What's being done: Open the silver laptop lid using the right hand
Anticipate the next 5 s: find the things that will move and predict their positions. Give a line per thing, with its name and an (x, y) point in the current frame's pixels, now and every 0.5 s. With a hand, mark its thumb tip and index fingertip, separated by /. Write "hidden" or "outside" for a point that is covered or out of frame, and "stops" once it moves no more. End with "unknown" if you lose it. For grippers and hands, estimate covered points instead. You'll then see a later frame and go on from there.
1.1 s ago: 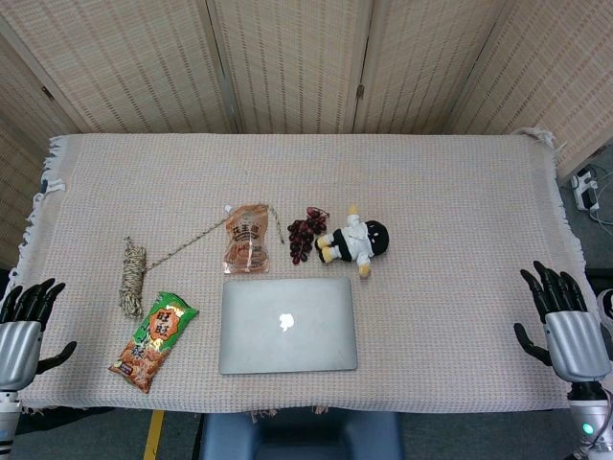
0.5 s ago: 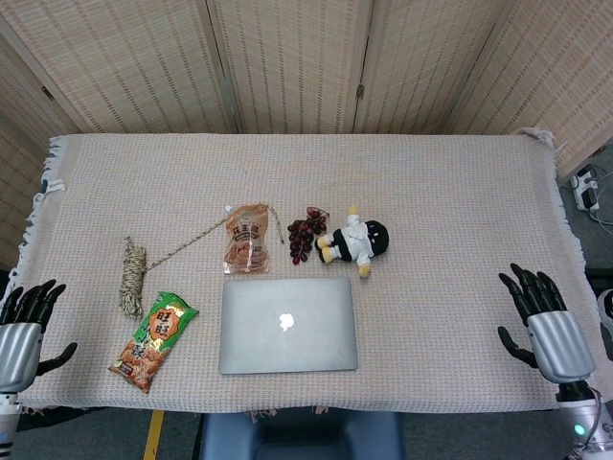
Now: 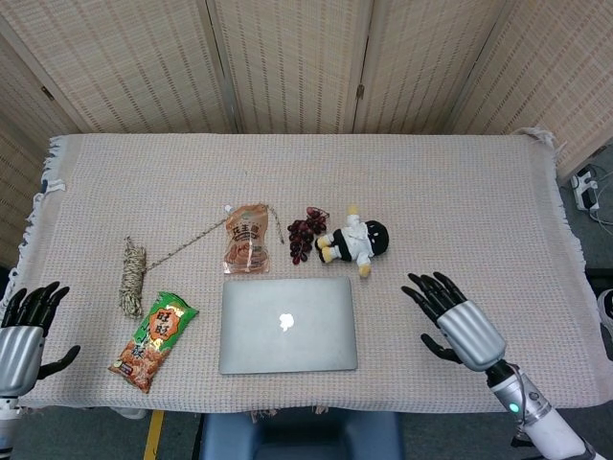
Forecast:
silver laptop: (287, 326) (287, 326) (287, 326) (287, 326) (287, 326) (287, 323) (287, 320) (286, 316) (283, 308) (278, 296) (275, 293)
orange drink pouch: (246, 239) (246, 239) (246, 239) (246, 239) (246, 239) (246, 239) (246, 239) (246, 237) (243, 230) (239, 221) (239, 218)
left robot hand: (79, 347)/(68, 287) (89, 347)/(82, 288) (90, 348)/(84, 290) (90, 348)/(84, 290) (88, 348)/(81, 289) (88, 348)/(81, 289) (88, 348)/(81, 289) (88, 348)/(80, 289) (93, 349)/(90, 296) (103, 349)/(106, 308) (150, 360)/(163, 336)
right robot hand: (422, 335)/(402, 287) (341, 355)/(307, 316) (305, 369)/(267, 339) (295, 378)/(255, 352) (287, 377)/(247, 353) (284, 373)/(246, 347) (284, 368)/(246, 343) (283, 365)/(246, 339) (278, 355)/(244, 331) (271, 340)/(239, 320) (267, 333)/(236, 313)

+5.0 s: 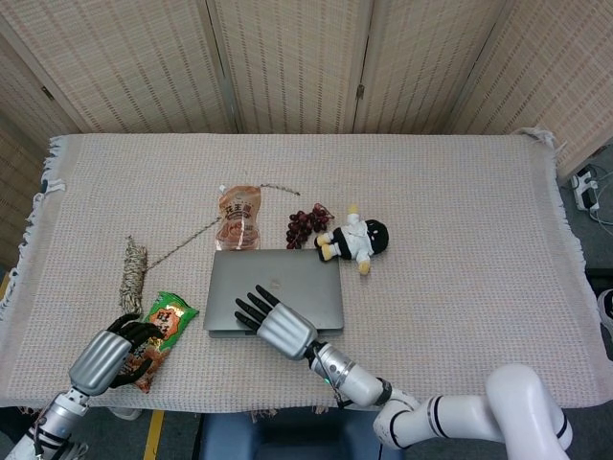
silver laptop: (275, 293) (274, 289) (274, 287) (274, 285) (275, 283) (274, 282) (274, 281) (273, 274) (271, 264) (269, 256) (269, 256)
black and white plush doll: (354, 240) (354, 239) (354, 238) (354, 237) (354, 237) (354, 236) (353, 232) stops
left robot hand: (150, 360)/(163, 336) (178, 370)/(203, 332) (194, 366)/(220, 331) (198, 363)/(225, 330) stops
right robot hand: (267, 333)/(236, 313) (265, 326)/(235, 305) (266, 323)/(235, 302) (267, 322)/(237, 300) (272, 316)/(245, 292) (277, 296)/(252, 268) (290, 253)/(269, 224) (287, 223)/(273, 196) (291, 201)/(275, 172) (301, 184)/(288, 150) (305, 184)/(290, 149)

